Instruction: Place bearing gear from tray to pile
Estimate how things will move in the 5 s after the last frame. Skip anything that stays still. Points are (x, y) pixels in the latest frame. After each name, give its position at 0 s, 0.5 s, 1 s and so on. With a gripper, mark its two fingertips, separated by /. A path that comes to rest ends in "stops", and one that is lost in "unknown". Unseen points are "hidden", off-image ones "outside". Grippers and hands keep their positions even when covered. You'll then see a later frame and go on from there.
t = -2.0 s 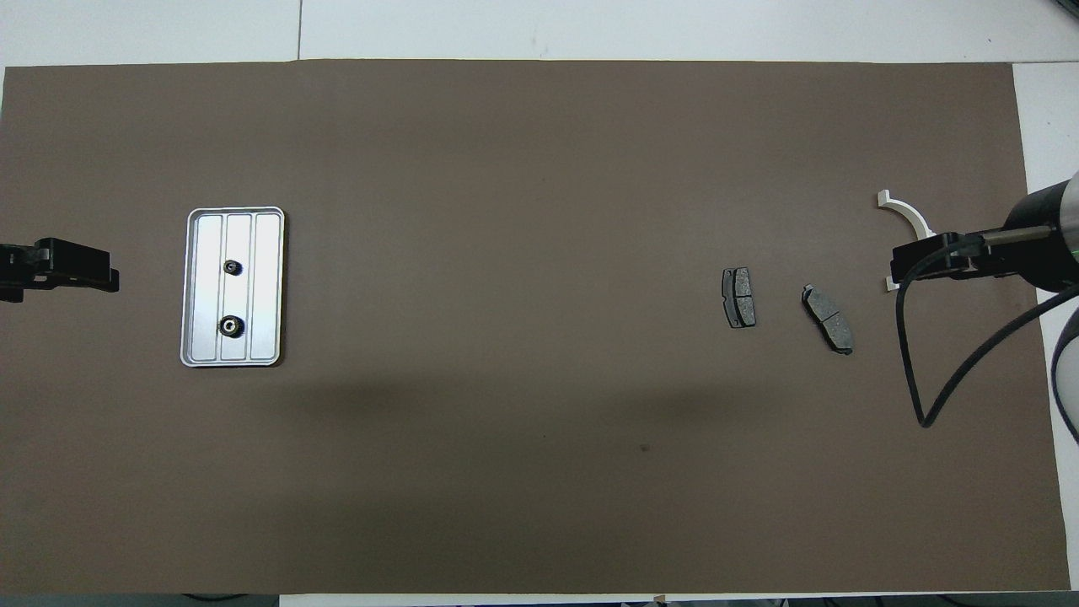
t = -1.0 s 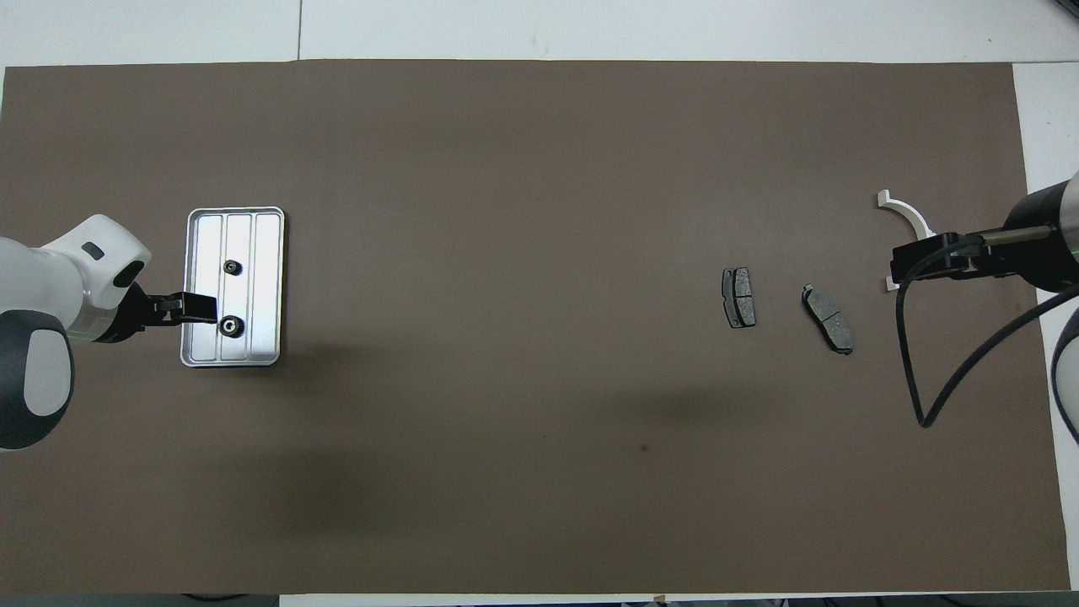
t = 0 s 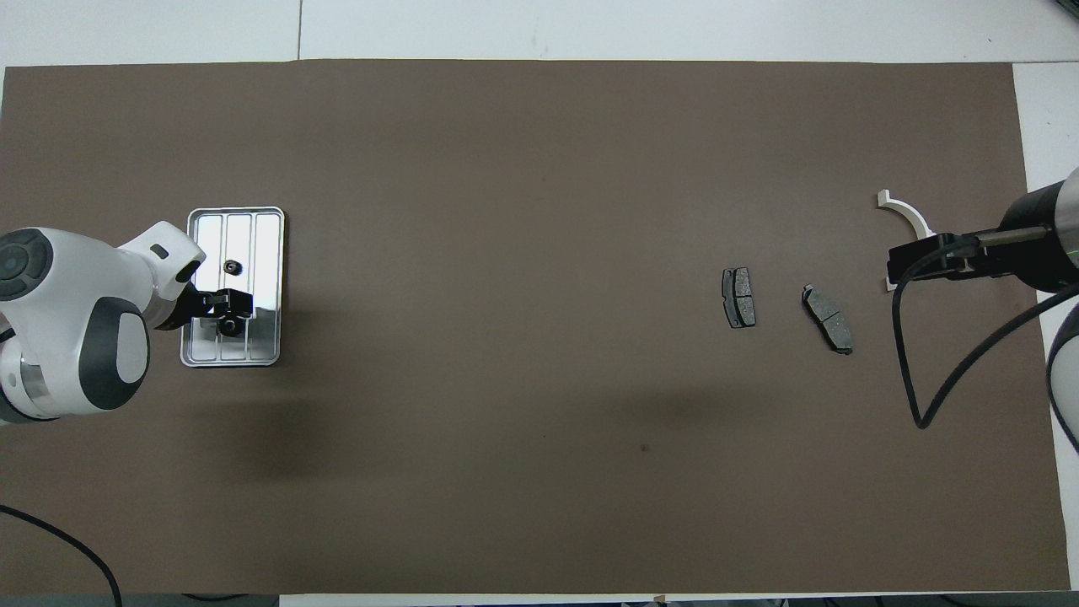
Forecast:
larger black bearing gear: (231, 325) (231, 325) (231, 325) (231, 325) hidden hidden hidden hidden hidden hidden (492, 314)
robot's left gripper: (242, 308)/(188, 313) (261, 312)/(207, 319) (258, 319)/(205, 326) (247, 322)/(222, 325) (231, 273)/(208, 279) (476, 302)/(454, 313) (501, 304)/(482, 315) (502, 305)/(484, 316) (505, 298)/(464, 321) (270, 234)/(200, 252) (222, 242)/(164, 252)
robot's right gripper: (991, 265)/(896, 272) (991, 265)/(896, 272) (995, 265)/(899, 271) (970, 254)/(877, 262) (857, 271)/(780, 274) (822, 273)/(753, 273) (824, 273)/(755, 272) (824, 273)/(754, 272) (820, 274)/(751, 272) (716, 296)/(649, 281) (597, 330)/(536, 308)

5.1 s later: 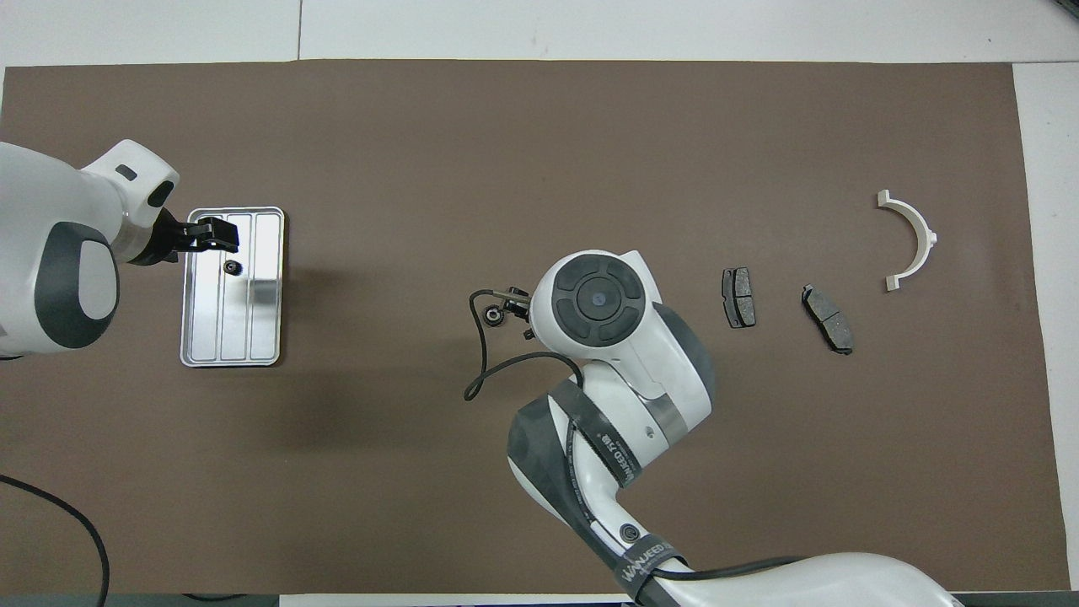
robot's left gripper: (229, 243)/(172, 253) (224, 252)/(176, 260) (236, 258)/(189, 265) (246, 264)/(209, 270) (242, 263)/(228, 265) (184, 207)/(167, 211) (247, 203)/(230, 208) (340, 227)/(324, 232) (481, 282)/(465, 287) (519, 283)/(505, 288) (537, 317)/(523, 322)
robot's right gripper: (589, 332)/(529, 311) (535, 343)/(481, 320) (532, 338)/(480, 315) (527, 339)/(479, 319) (520, 327)/(481, 310) (511, 310)/(491, 301) (545, 294)/(525, 286) (738, 233)/(709, 232) (875, 198)/(850, 203) (817, 209)/(796, 214) (811, 204)/(791, 209)

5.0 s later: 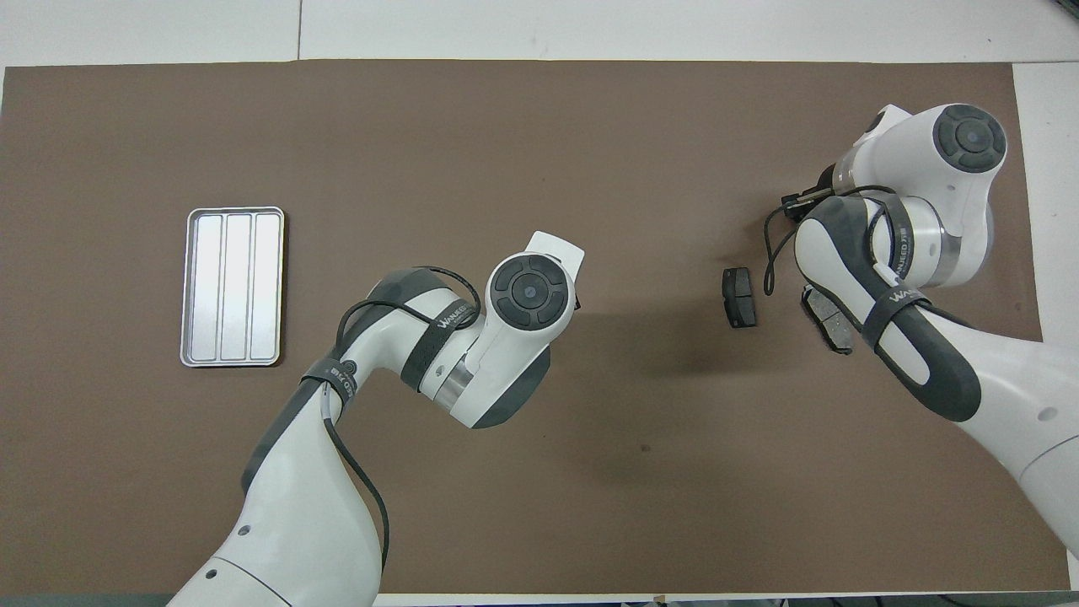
robot's left gripper: (537, 316)/(523, 321) (544, 323)/(524, 331) (426, 216)/(367, 244) (152, 197)/(68, 212) (94, 208)/(6, 226) (79, 238)/outside (91, 250)/outside (114, 257)/(21, 265) (119, 269)/(27, 277) (128, 286)/(38, 293) (129, 296)/(40, 303)
robot's right gripper: (811, 204)/(791, 209) (842, 201)/(788, 215) (817, 219)/(746, 226) (623, 300)/(558, 281) (561, 320)/(508, 295) (566, 320)/(515, 293) (562, 330)/(518, 304) (548, 328)/(522, 312) (541, 323)/(529, 316) (646, 270)/(630, 265) (801, 199)/(785, 200)

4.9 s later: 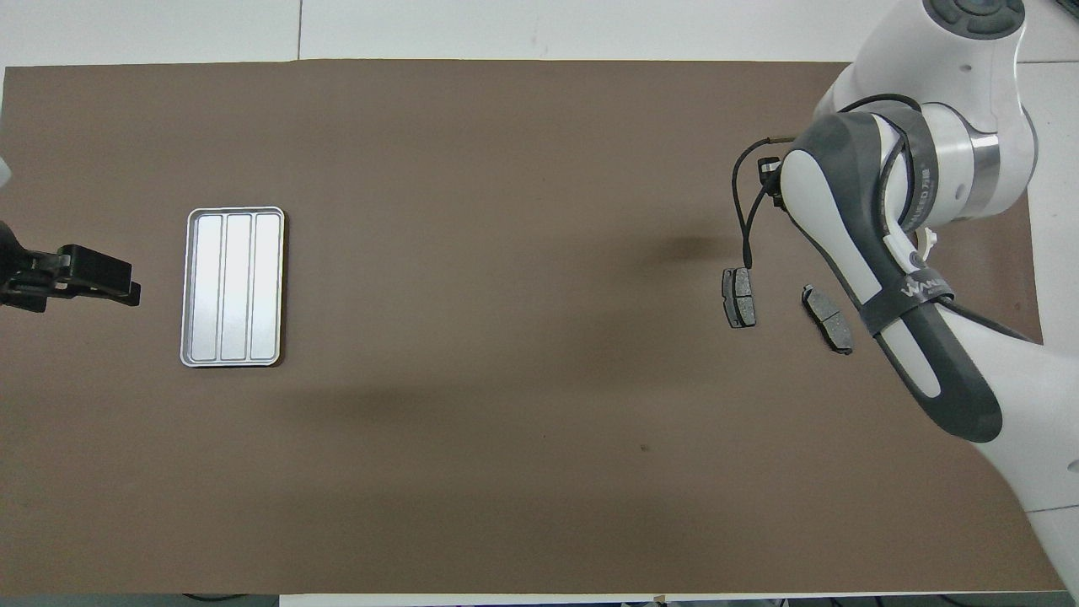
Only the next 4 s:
robot's right gripper: (795, 198)/(778, 199) (774, 204)/(759, 205) (765, 202)/(751, 203) (783, 197)/(734, 201) (802, 182)/(743, 186) (908, 183)/(827, 188) (1048, 344)/(940, 348) (1039, 355)/(931, 359) (1030, 328)/(924, 333)

